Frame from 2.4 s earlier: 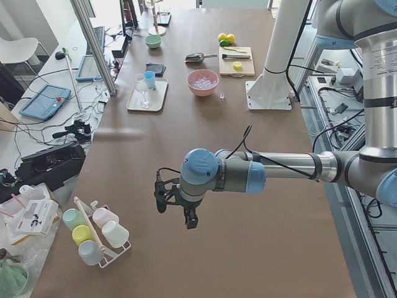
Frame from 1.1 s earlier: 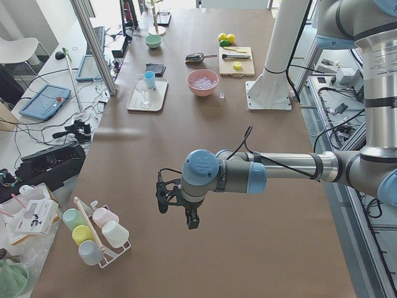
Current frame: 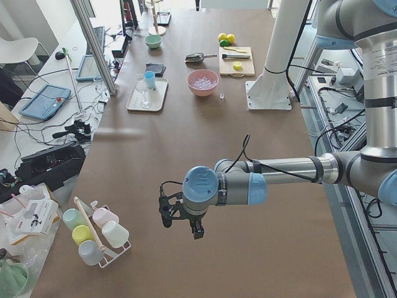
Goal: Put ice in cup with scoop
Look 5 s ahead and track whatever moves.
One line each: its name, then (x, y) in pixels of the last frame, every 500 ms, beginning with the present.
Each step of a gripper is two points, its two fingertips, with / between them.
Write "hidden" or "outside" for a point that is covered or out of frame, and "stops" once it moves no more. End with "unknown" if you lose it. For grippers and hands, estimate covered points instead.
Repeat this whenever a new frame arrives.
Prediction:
robot's left gripper: (195, 231)/(189, 207) (196, 231)/(190, 206) (187, 209)/(185, 186) (182, 174)/(186, 154) (180, 146)/(188, 130) (184, 133)/(194, 119) (192, 121)/(201, 107) (197, 113)/(207, 101) (202, 108)/(213, 98) (203, 103)/(215, 94) (209, 101)/(221, 93)
robot's right gripper: (197, 14)/(197, 8) (198, 27)/(199, 22) (206, 43)/(206, 38) (210, 57)/(210, 51) (212, 61)/(212, 55) (212, 62)/(212, 56) (212, 63)/(212, 58) (212, 63)/(212, 58) (212, 63)/(212, 58) (213, 61)/(213, 59) (214, 59)/(214, 58)

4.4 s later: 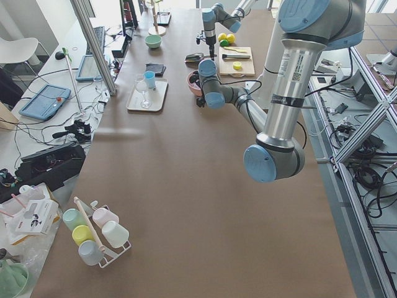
metal scoop: (197, 58) (194, 52) (192, 46) (190, 42) (192, 40) (194, 39) (194, 36) (194, 34) (194, 33) (194, 40) (197, 47)
robot's left gripper: (203, 104)/(214, 94) (208, 100)/(219, 92) (208, 105)/(220, 98) (203, 105)/(217, 103) (199, 101)/(213, 102) (198, 99)/(212, 100) (199, 96)/(213, 98) (198, 97)/(212, 99) stops
robot's right gripper: (213, 61)/(213, 59) (213, 60)/(213, 59) (211, 52)/(210, 50) (201, 40)/(200, 38) (205, 37)/(203, 35) (203, 29)/(200, 28) (198, 26)/(196, 26) (200, 22)/(197, 22) (199, 19)/(196, 19) (199, 25)/(196, 25) (199, 30)/(196, 30)

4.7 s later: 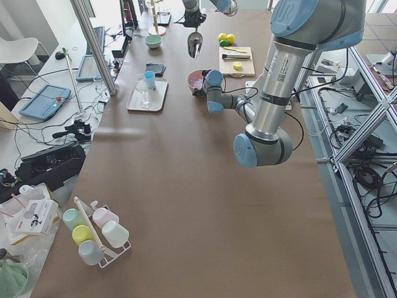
metal scoop: (195, 43) (198, 49) (201, 55) (202, 59) (206, 63) (208, 66) (207, 69) (206, 72) stops
robot's right gripper: (199, 27)/(196, 27) (200, 31)/(197, 31) (206, 35)/(203, 35) (209, 40)/(206, 39) (212, 43)/(209, 43) (215, 45)/(212, 45) (215, 47)/(212, 47) (213, 51)/(210, 50) (210, 52)/(207, 51) (210, 52)/(207, 51) (211, 56)/(208, 56)

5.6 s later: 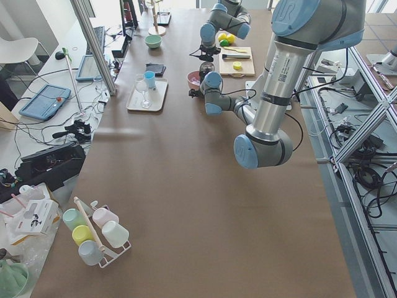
robot's right gripper: (212, 56)/(209, 55) (211, 58)/(208, 58) (211, 60)/(208, 60) (213, 61)/(210, 61) (211, 60)/(209, 60) (208, 62)/(205, 62) (206, 64)/(203, 64) (206, 64)/(203, 64) (204, 65)/(201, 65) (204, 66)/(201, 66) (204, 68)/(201, 68)

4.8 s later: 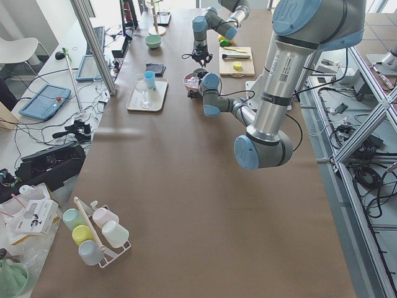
metal scoop: (200, 74) (199, 72) (199, 70) (197, 66) (192, 58) (184, 54) (174, 55) (164, 56) (157, 57) (157, 58) (161, 58)
robot's right gripper: (204, 68)/(201, 68) (204, 69)/(201, 69) (204, 67)/(201, 67) (203, 62)/(200, 62) (201, 57)/(198, 56) (198, 52)/(196, 52) (195, 48)/(194, 46) (184, 51)/(182, 49) (175, 55)/(174, 53) (175, 53)/(174, 51) (180, 51)/(179, 49)

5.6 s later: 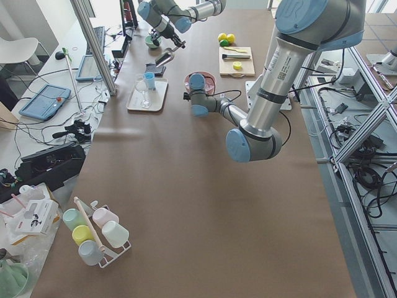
metal scoop: (166, 57) (167, 57) (168, 56) (170, 53) (177, 51) (186, 49) (195, 47) (198, 51) (199, 55) stops
robot's left gripper: (188, 100)/(202, 101) (188, 100)/(202, 101) (188, 100)/(202, 101) (188, 100)/(202, 101) (188, 100)/(202, 101) (188, 102)/(202, 103) (188, 103)/(202, 104) (186, 107)/(201, 108) (185, 113)/(200, 114) (181, 120)/(196, 119) (177, 131)/(193, 128)
robot's right gripper: (184, 48)/(183, 47) (185, 47)/(184, 45) (186, 47)/(185, 45) (191, 43)/(191, 41) (202, 38)/(202, 36) (208, 40)/(208, 38) (212, 49)/(213, 48) (214, 57)/(215, 55) stops

